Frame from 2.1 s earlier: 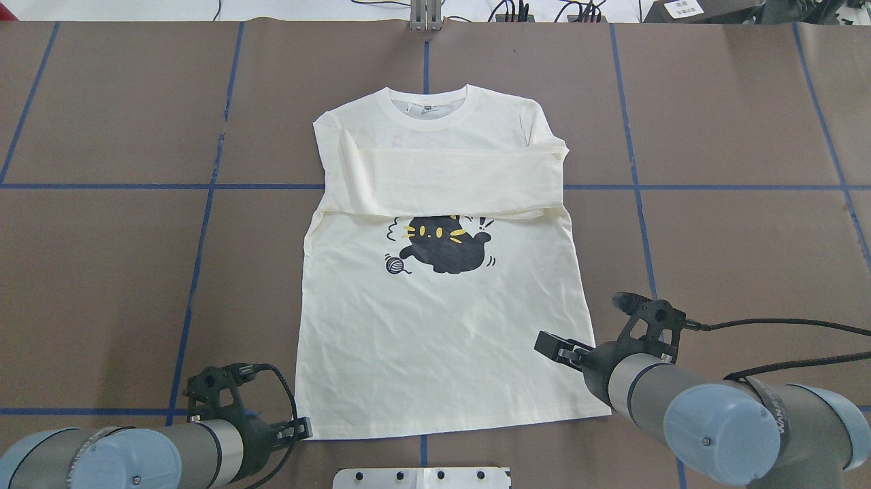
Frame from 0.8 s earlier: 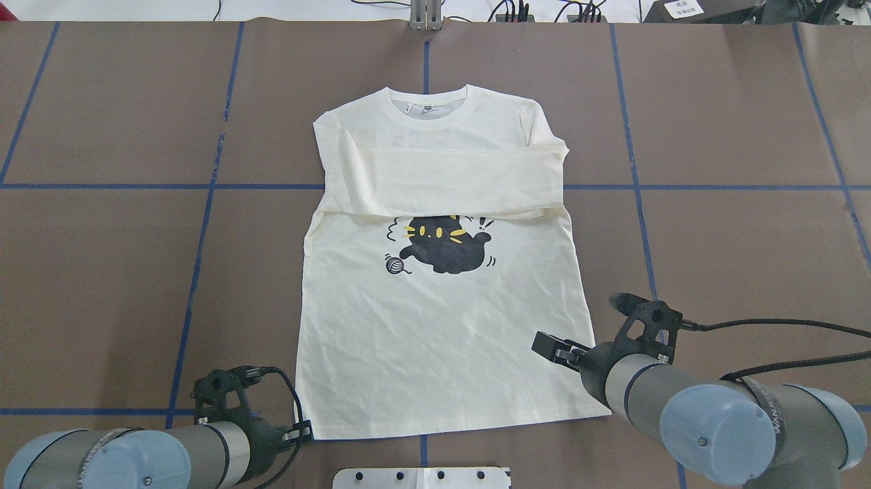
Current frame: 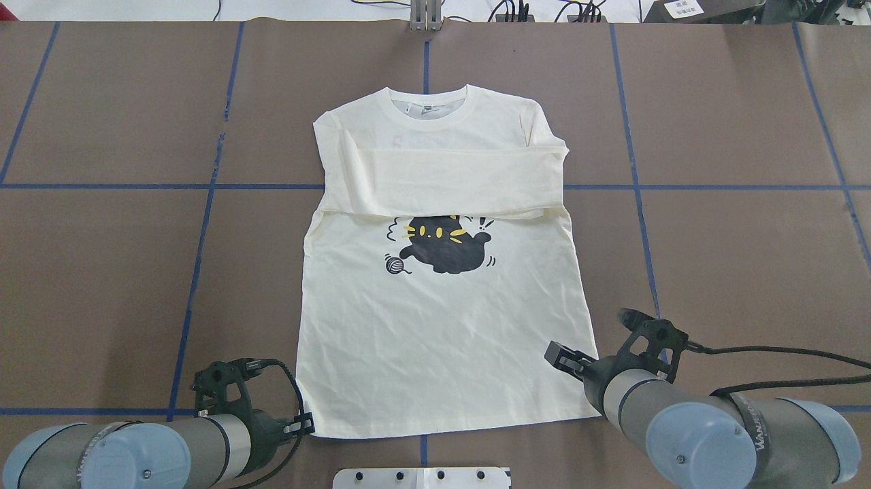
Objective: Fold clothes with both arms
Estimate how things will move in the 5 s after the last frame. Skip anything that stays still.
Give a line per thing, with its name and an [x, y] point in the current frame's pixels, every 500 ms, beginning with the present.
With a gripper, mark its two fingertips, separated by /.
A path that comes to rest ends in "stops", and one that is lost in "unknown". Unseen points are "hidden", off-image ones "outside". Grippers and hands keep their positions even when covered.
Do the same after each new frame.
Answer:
cream cat-print shirt: [444, 274] [444, 274] [444, 274] [444, 274] [444, 274] [444, 274] [447, 274] [446, 322] [441, 279] [438, 250] [435, 230]
robot's left gripper: [303, 425]/[304, 425] [309, 420]/[310, 420] [321, 420]/[321, 420] [322, 422]/[323, 422] [323, 424]/[324, 424] [323, 425]/[324, 425] [320, 430]/[321, 429] [270, 455]/[271, 454] [273, 342]/[274, 342] [270, 225]/[271, 225] [282, 169]/[283, 169]
robot's right gripper: [554, 348]/[596, 366] [559, 376]/[601, 394] [575, 387]/[618, 403] [582, 397]/[621, 411] [586, 401]/[616, 412] [599, 404]/[600, 404] [607, 401]/[608, 402] [651, 410]/[653, 411] [617, 340]/[619, 341] [591, 212]/[593, 212] [569, 143]/[570, 143]

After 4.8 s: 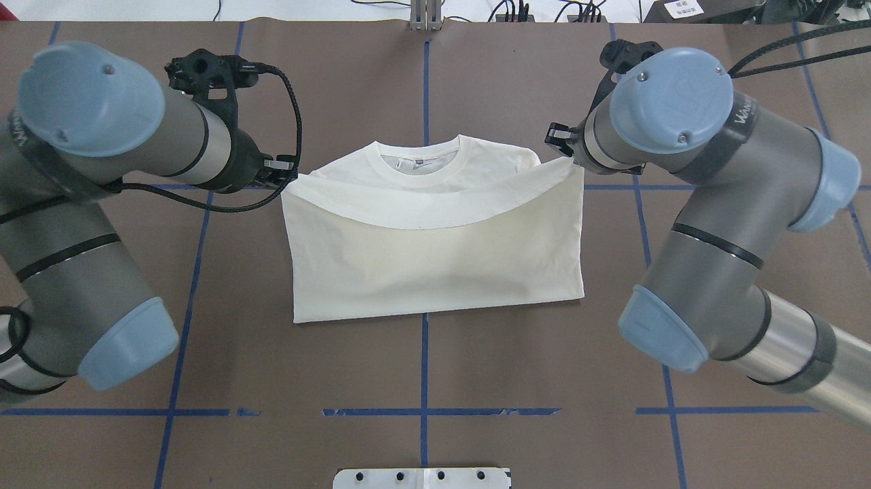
robot's left gripper: [276, 182]/[277, 182] [291, 154]/[292, 154] [290, 155]/[291, 155] [291, 156]/[292, 156] [287, 154]/[306, 156] [277, 196]/[325, 200] [286, 268]/[332, 269] [286, 283]/[322, 284] [294, 298]/[323, 300] [297, 301]/[322, 303] [305, 298]/[307, 298]
robot's right gripper: [579, 159]/[581, 160] [543, 126]/[544, 126] [544, 131]/[545, 131] [546, 132]/[548, 132] [539, 128]/[560, 132] [543, 127]/[592, 130] [545, 128]/[594, 130] stops

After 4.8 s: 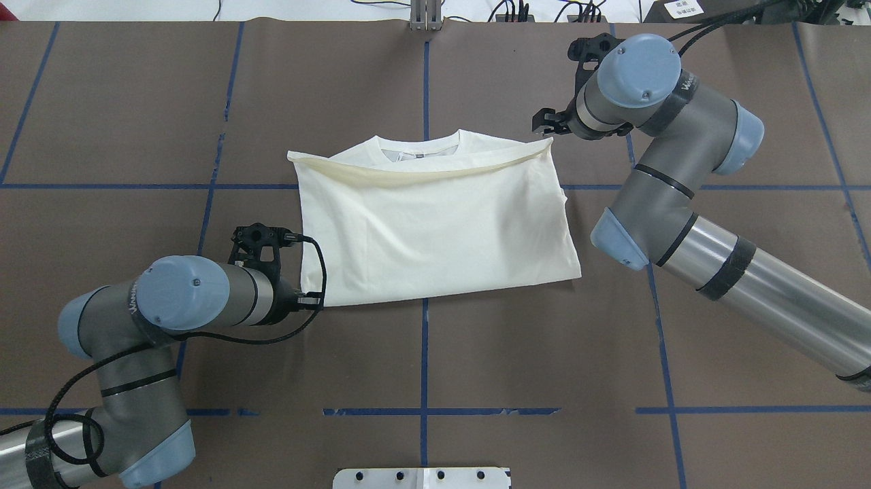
cream cat-print shirt: [433, 221] [417, 216] [382, 204] [352, 178] [341, 167] stops
robot's left gripper: [306, 301]/[312, 301] [284, 275]/[285, 275] [233, 180]/[234, 180] [235, 104]/[237, 104] [232, 76]/[239, 78] [219, 75]/[257, 87] [215, 77]/[258, 91] stops
robot's right gripper: [546, 133]/[595, 134] [547, 136]/[595, 137] [546, 136]/[595, 137] [543, 133]/[592, 135] [533, 131]/[582, 133] [462, 127]/[507, 140] [425, 149]/[457, 160] [421, 166]/[448, 174] [421, 171]/[442, 177] [419, 174]/[436, 179] [426, 173]/[428, 174]

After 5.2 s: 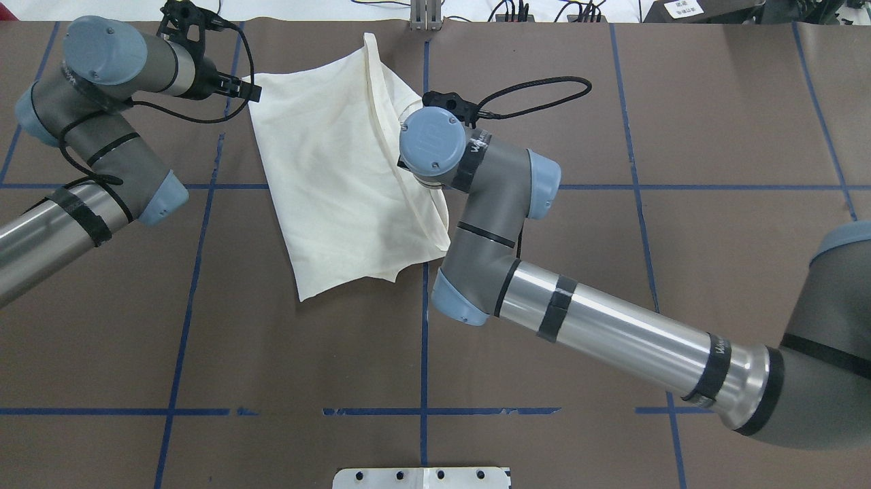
cream cat-print shirt: [347, 167] [395, 193] [426, 211] [426, 211] [426, 211] [426, 211] [426, 211] [427, 211] [435, 215] [444, 221] [444, 221]
robot's left gripper: [214, 81]/[257, 95] [216, 82]/[259, 96] [217, 83]/[260, 96] [219, 84]/[262, 97] [219, 84]/[262, 97] [219, 85]/[262, 97] [219, 85]/[262, 97] [221, 87]/[264, 99] [227, 92]/[269, 103] [229, 93]/[271, 105] [243, 99]/[285, 107]
robot's right gripper: [437, 177]/[439, 177] [497, 224]/[499, 224] [503, 244]/[521, 247] [480, 277]/[531, 271] [476, 329]/[524, 309] [494, 324]/[511, 314] [499, 318]/[500, 317] [506, 307]/[508, 307] [538, 317]/[539, 317] [535, 332]/[541, 331] [498, 292]/[547, 290]

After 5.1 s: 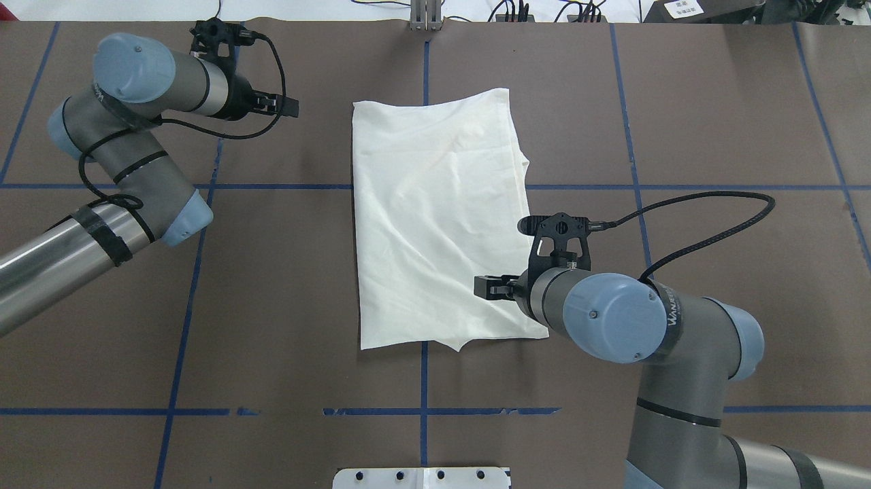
robot's left gripper: [253, 106]/[295, 112] [309, 193]/[352, 187] [344, 294]/[387, 275] [354, 330]/[382, 314] [359, 347]/[388, 331] [367, 344]/[387, 334] [378, 337]/[379, 336] stops
robot's right gripper: [489, 284]/[542, 284] [487, 260]/[534, 277] [496, 245]/[541, 267] [497, 243]/[541, 266] [498, 243]/[542, 265] [500, 241]/[544, 264] [500, 240]/[543, 264] [502, 259]/[539, 289] [496, 291]/[528, 318] [493, 299]/[523, 324] [491, 297]/[519, 321]

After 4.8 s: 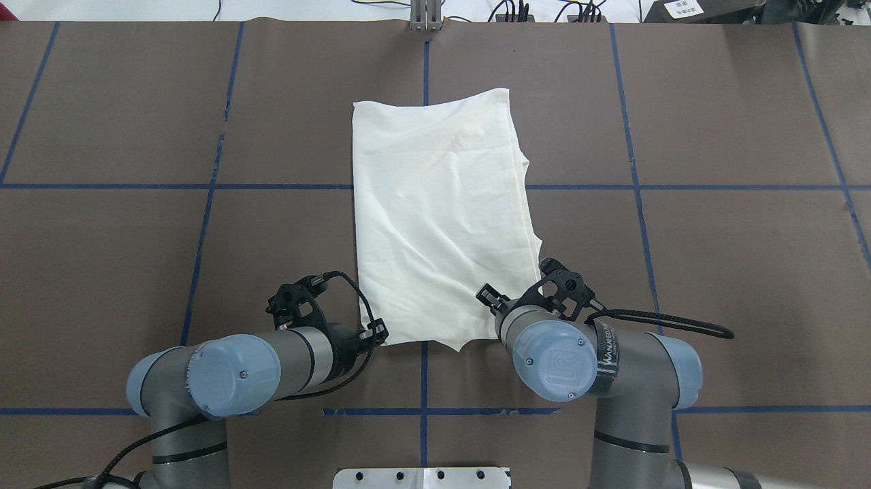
cream cat-print shirt: [444, 221] [444, 221] [444, 221] [444, 221] [444, 221] [444, 220] [444, 219] [439, 247] [434, 277] [434, 266] [434, 254]
robot's left gripper: [379, 338]/[380, 337] [379, 338]/[380, 337] [379, 338]/[380, 337] [379, 338]/[380, 337] [379, 338]/[380, 337] [379, 338]/[381, 337] [385, 330]/[386, 330] [377, 336]/[378, 335] [350, 331]/[352, 330] [337, 230]/[339, 229] [340, 180]/[341, 180]
robot's right gripper: [491, 297]/[521, 322] [491, 298]/[515, 318] [493, 299]/[513, 315] [494, 299]/[511, 312] [497, 297]/[506, 304] [500, 298]/[501, 299] [495, 293]/[496, 294] [496, 304]/[498, 305] [508, 322]/[509, 324] [495, 266]/[496, 267] [484, 228]/[485, 229]

